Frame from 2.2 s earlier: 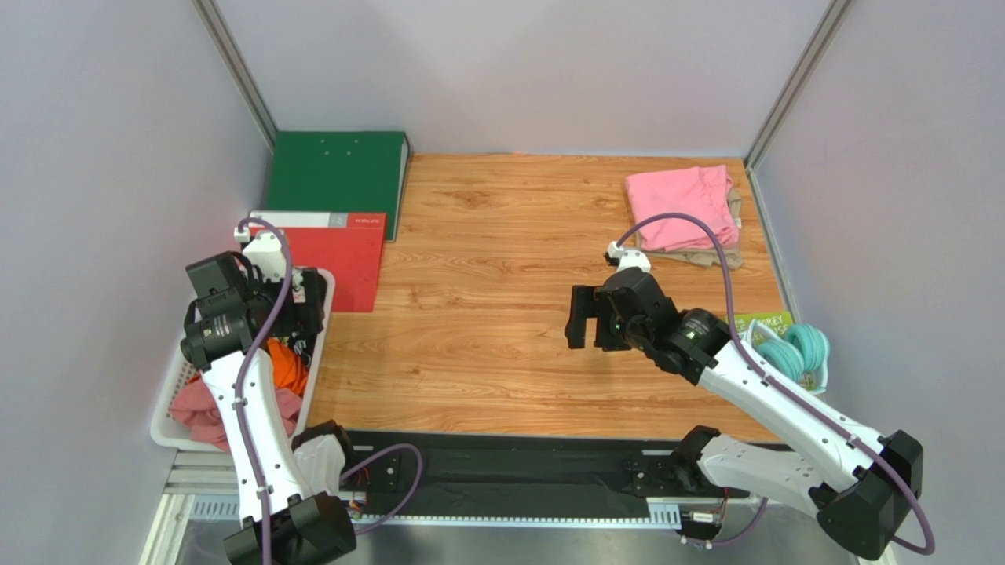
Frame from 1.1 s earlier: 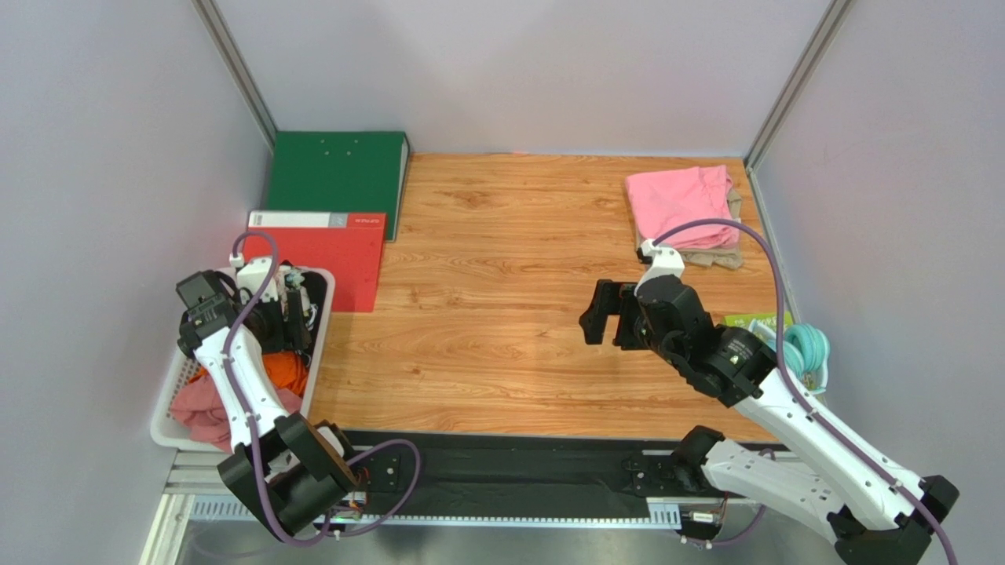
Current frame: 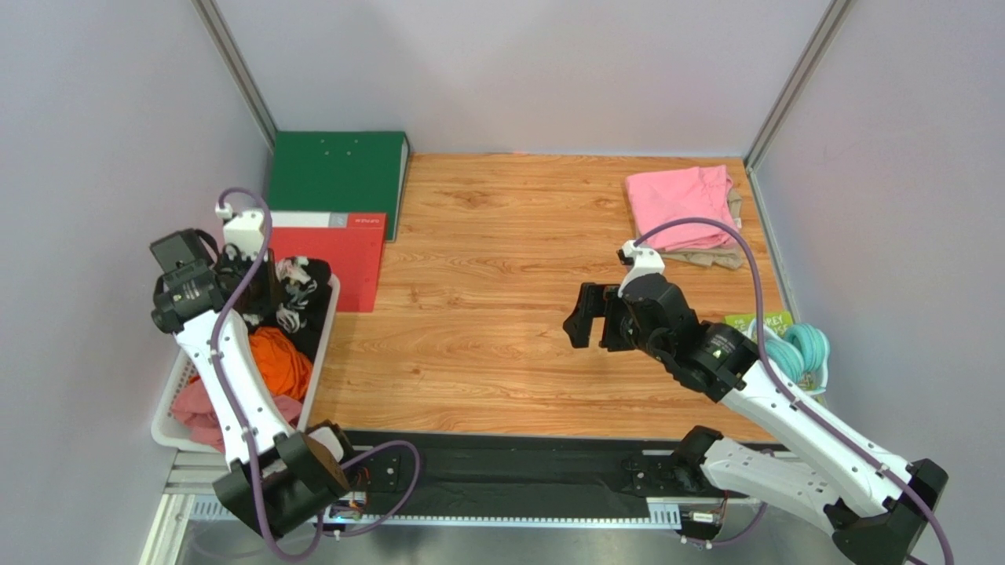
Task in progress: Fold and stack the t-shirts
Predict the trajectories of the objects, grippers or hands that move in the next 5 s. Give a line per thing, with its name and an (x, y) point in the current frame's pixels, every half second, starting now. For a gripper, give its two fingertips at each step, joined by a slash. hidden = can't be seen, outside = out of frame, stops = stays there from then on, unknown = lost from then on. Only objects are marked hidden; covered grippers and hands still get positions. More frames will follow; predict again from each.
black floral t-shirt: (283, 303) (297, 266) (298, 251) (345, 268) (433, 321) (457, 338) (457, 264) (458, 293) stops
robot's left gripper: (286, 292)/(286, 292) (241, 193)/(241, 193) (183, 135)/(183, 135) (369, 203)/(369, 203) (429, 249)/(429, 249) (442, 238)/(442, 238) (440, 245)/(442, 247) (368, 228)/(408, 254) (382, 265)/(412, 277) (392, 255)/(420, 264) (404, 265)/(423, 270)
robot's right gripper: (565, 326)/(610, 323) (571, 332)/(616, 328) (576, 335)/(620, 332) (576, 335)/(620, 332) (578, 337)/(621, 334) (576, 342)/(620, 339) (576, 342)/(620, 339) (549, 348)/(592, 343) (487, 356)/(526, 344) (493, 328)/(530, 323) (489, 293)/(514, 293)

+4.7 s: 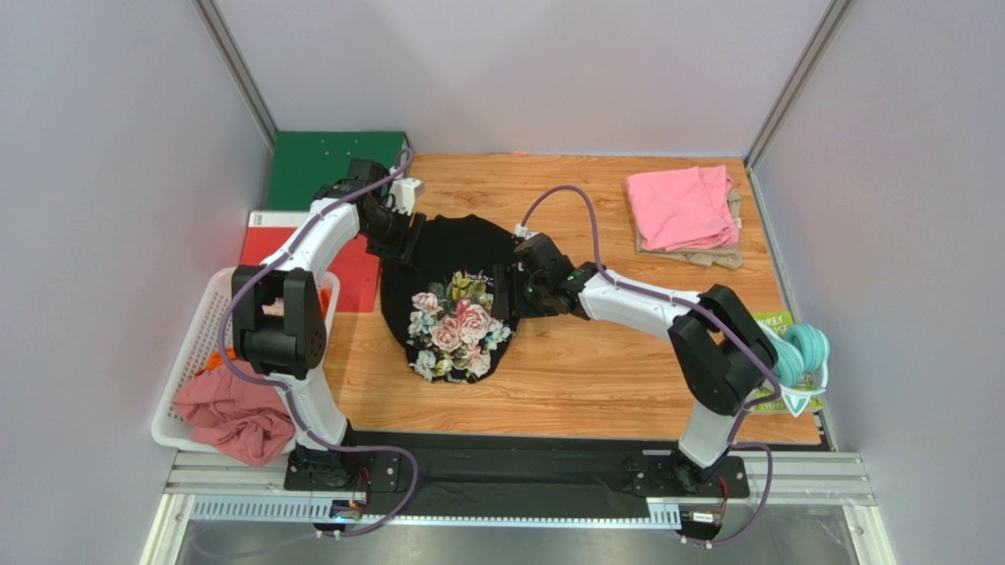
black floral t-shirt: (458, 293) (458, 293) (458, 293) (457, 292) (437, 290) (435, 290) (435, 290) (439, 275) (455, 233) (444, 246) (465, 245)
robot's left gripper: (400, 260)/(421, 266) (401, 266)/(427, 272) (419, 279)/(419, 279) (411, 228)/(411, 228) (402, 250)/(402, 250) (402, 253)/(402, 253) (402, 255)/(402, 255) (387, 211)/(387, 211) (350, 166)/(350, 166) (239, 166)/(239, 166) (334, 196)/(334, 196)
robot's right gripper: (493, 314)/(526, 311) (488, 295)/(515, 294) (509, 298)/(509, 298) (513, 258)/(513, 258) (496, 261)/(524, 260) (493, 278)/(516, 279) (508, 278)/(508, 278) (515, 229)/(515, 229) (564, 182)/(564, 182) (638, 193)/(638, 193) (621, 184)/(621, 184)

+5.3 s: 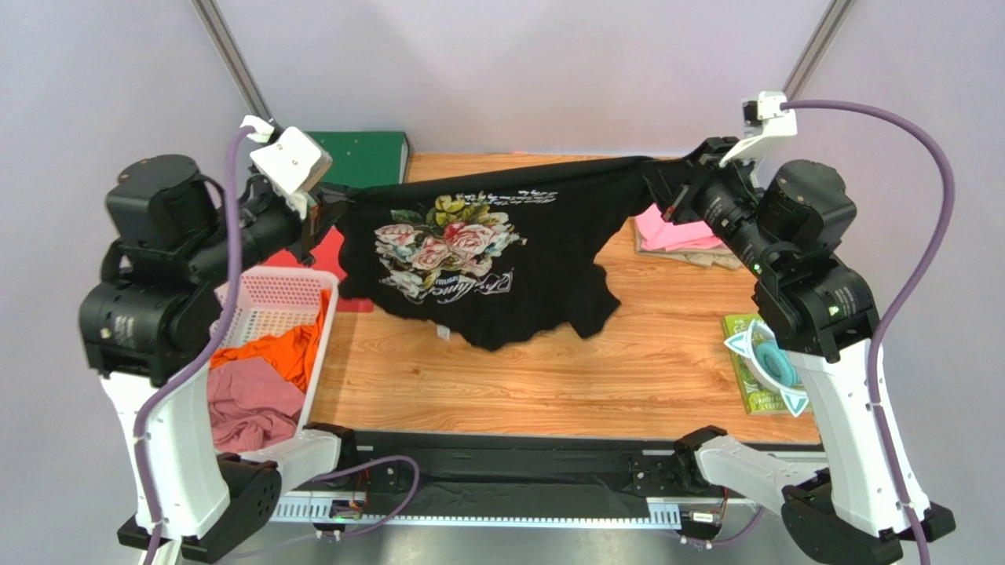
black floral t-shirt: (480, 245) (556, 287) (548, 339) (513, 364) (498, 369) stops
robot's left gripper: (352, 198)/(352, 198) (427, 261)/(427, 261) (421, 338)/(421, 338) (397, 350)/(398, 352) (380, 300)/(400, 349) (410, 245)/(432, 271) (422, 230)/(444, 249) (428, 242)/(449, 259) (431, 242)/(454, 261) (435, 245)/(456, 264) (461, 263)/(462, 265)
robot's right gripper: (647, 163)/(647, 163) (750, 165)/(750, 165) (608, 171)/(608, 171) (508, 196)/(529, 199) (553, 248)/(596, 252) (600, 303)/(644, 319) (617, 331)/(659, 355) (620, 352)/(660, 379) (616, 348)/(652, 372) (629, 339)/(661, 362) (628, 340)/(646, 353)

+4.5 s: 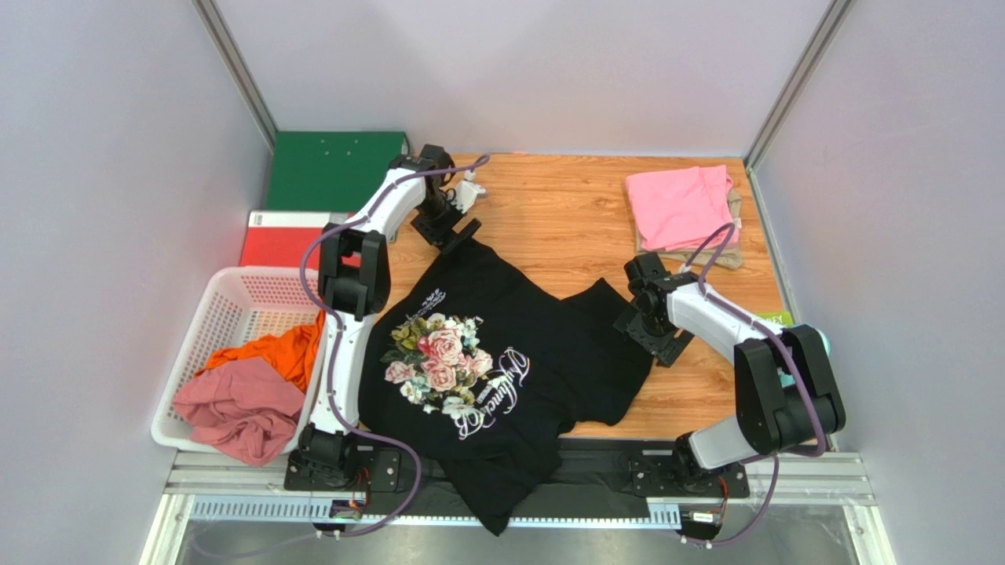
black floral t-shirt: (495, 369) (493, 369) (491, 344) (493, 264) (496, 308) (491, 278) (534, 248) (512, 313) (493, 307) (494, 300) (496, 297)
robot's left gripper: (436, 245)/(458, 264) (462, 266)/(462, 266) (434, 220)/(434, 220) (341, 180)/(341, 180) (321, 259)/(321, 259) (355, 208)/(355, 208) (267, 170)/(267, 170) (283, 216)/(283, 216) (379, 190)/(379, 190) (372, 175)/(396, 195) (355, 186)/(390, 216)
robot's right gripper: (627, 339)/(659, 361) (632, 342)/(638, 347) (628, 287)/(629, 287) (689, 197)/(689, 197) (752, 219)/(752, 219) (653, 183)/(653, 183) (761, 176)/(762, 176) (785, 206)/(785, 206) (625, 140)/(625, 140) (589, 158)/(619, 167) (583, 192)/(626, 203)

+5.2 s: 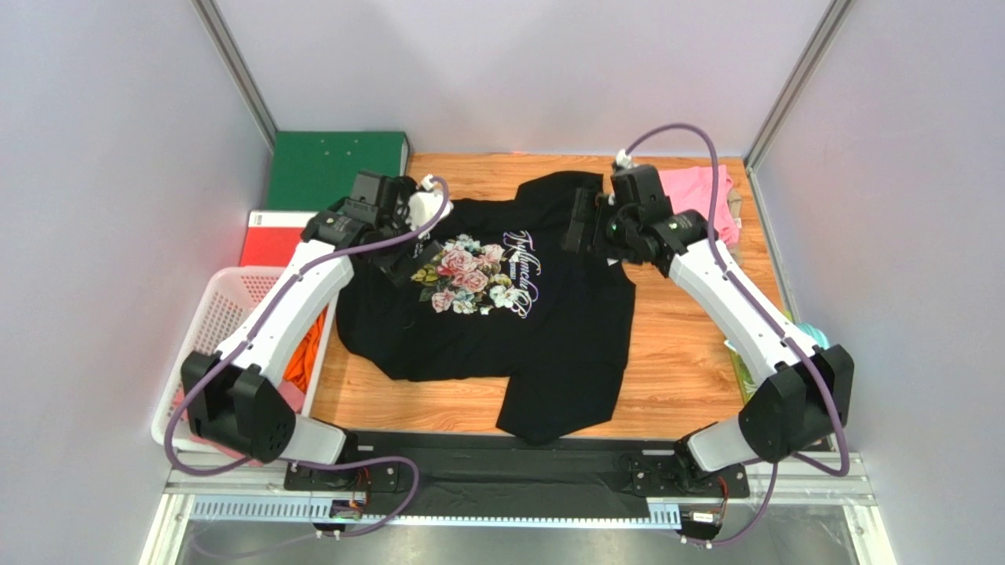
black floral t-shirt: (496, 297) (496, 297) (496, 297) (502, 300) (502, 300) (502, 300) (508, 302) (518, 305) stops
robot's left gripper: (379, 234)/(408, 268) (383, 260)/(409, 290) (390, 264)/(419, 290) (365, 260)/(398, 282) (361, 264)/(395, 287) (371, 262)/(403, 283) (369, 265)/(401, 286) (359, 264)/(392, 288) (354, 303)/(383, 331) (362, 344)/(384, 376) (387, 345)/(406, 375)
robot's right gripper: (565, 243)/(609, 252) (572, 307)/(613, 320) (566, 327)/(607, 341) (578, 338)/(617, 353) (605, 350)/(647, 368) (563, 298)/(600, 316) (560, 304)/(596, 322) (598, 332)/(637, 351) (595, 298)/(637, 315) (522, 312)/(565, 314) (516, 311)/(557, 314)

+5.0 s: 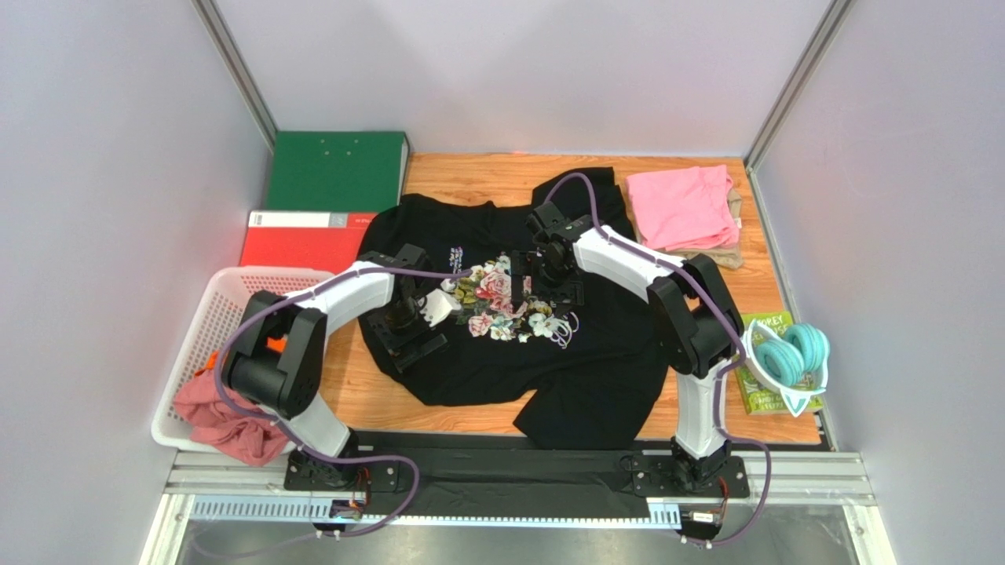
black floral t-shirt: (525, 306) (528, 302) (531, 299) (529, 300) (530, 299) (534, 296) (543, 295) stops
robot's left gripper: (387, 345)/(406, 375) (411, 316)/(411, 316) (404, 268)/(424, 292) (377, 325)/(396, 351) (390, 349)/(406, 370) (426, 300)/(426, 300) (446, 267)/(447, 267) (422, 274)/(440, 291) (421, 277)/(438, 292) (437, 277)/(452, 292) (439, 267)/(454, 282)

